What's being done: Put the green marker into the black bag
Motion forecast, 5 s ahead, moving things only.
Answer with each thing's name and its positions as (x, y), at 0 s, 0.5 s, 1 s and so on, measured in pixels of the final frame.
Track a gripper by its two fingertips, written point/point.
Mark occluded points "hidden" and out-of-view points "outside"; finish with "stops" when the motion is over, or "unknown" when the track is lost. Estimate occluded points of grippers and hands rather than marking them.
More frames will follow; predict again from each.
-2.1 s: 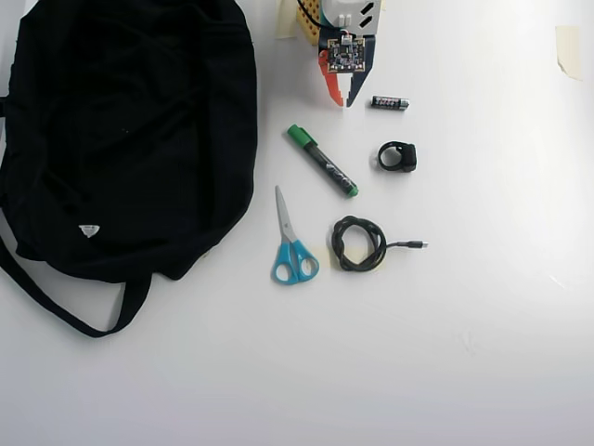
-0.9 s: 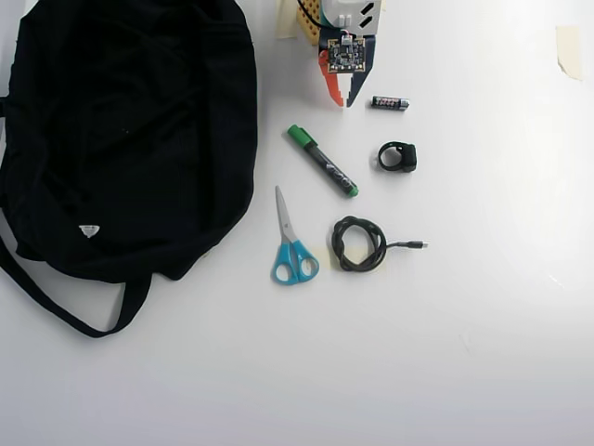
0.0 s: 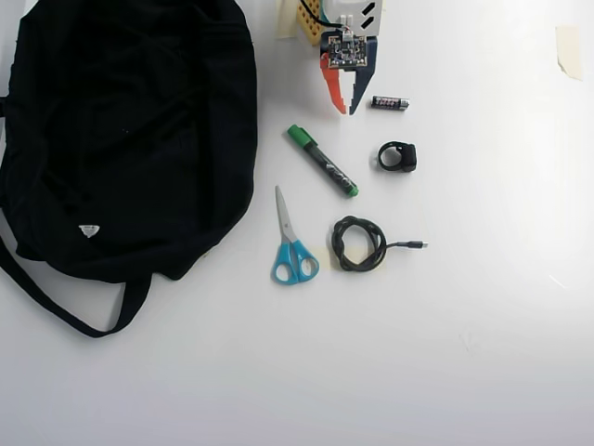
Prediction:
gripper: (355, 120)/(355, 120) (366, 143)/(366, 143) (381, 155)/(380, 155) (384, 189)/(384, 189) (393, 227)/(392, 227) (391, 227)/(391, 227) (411, 227)/(411, 227) (374, 199)/(374, 199) (362, 144)/(362, 144) (361, 136)/(361, 136) (361, 136)/(361, 136)

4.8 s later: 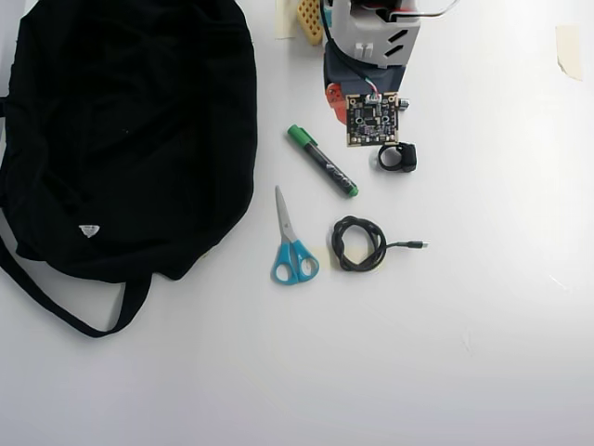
gripper: (361, 136)/(361, 136) (352, 136)/(352, 136) (338, 147)/(337, 147) (334, 142)/(333, 142) (331, 142)/(321, 154) (336, 149)/(322, 167) (343, 152)/(330, 171) (349, 160)/(334, 182) (349, 161)/(334, 184) (351, 166)/(337, 188) (351, 166)/(339, 186)

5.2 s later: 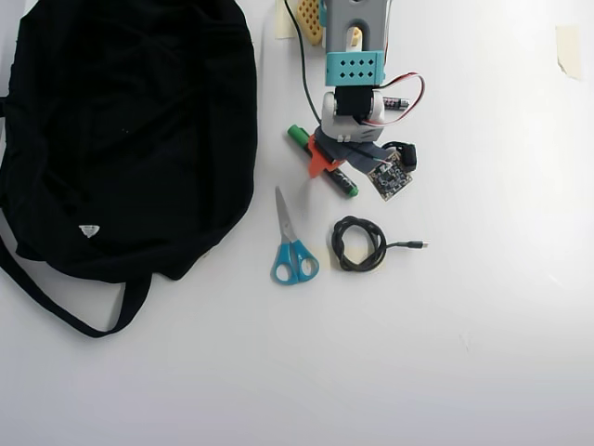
green marker: (323, 161) (331, 155) (335, 154) (336, 155) (321, 154) (290, 143) (240, 118) (175, 90) (139, 107) (135, 118) (135, 118)
gripper: (351, 166)/(339, 185) (352, 165)/(349, 170) (352, 165)/(349, 170) (354, 167)/(350, 172) (342, 162)/(338, 166) (312, 155)/(307, 159) (272, 145)/(266, 148) (219, 125)/(212, 125) (153, 142)/(137, 135) (284, 147)/(284, 147) (339, 135)/(339, 135)

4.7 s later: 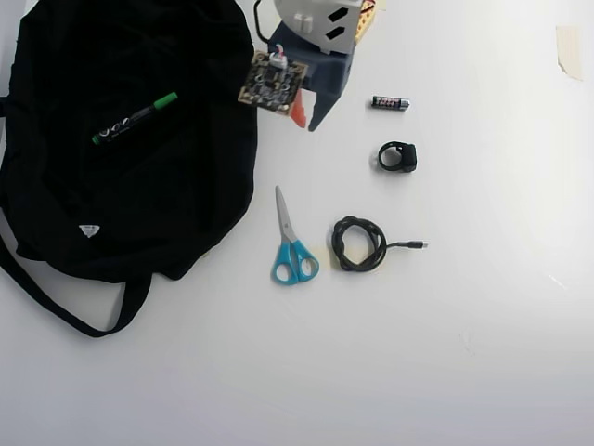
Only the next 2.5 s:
gripper: (322, 142)/(322, 142) (339, 118)/(339, 118) (346, 112)/(346, 112) stops

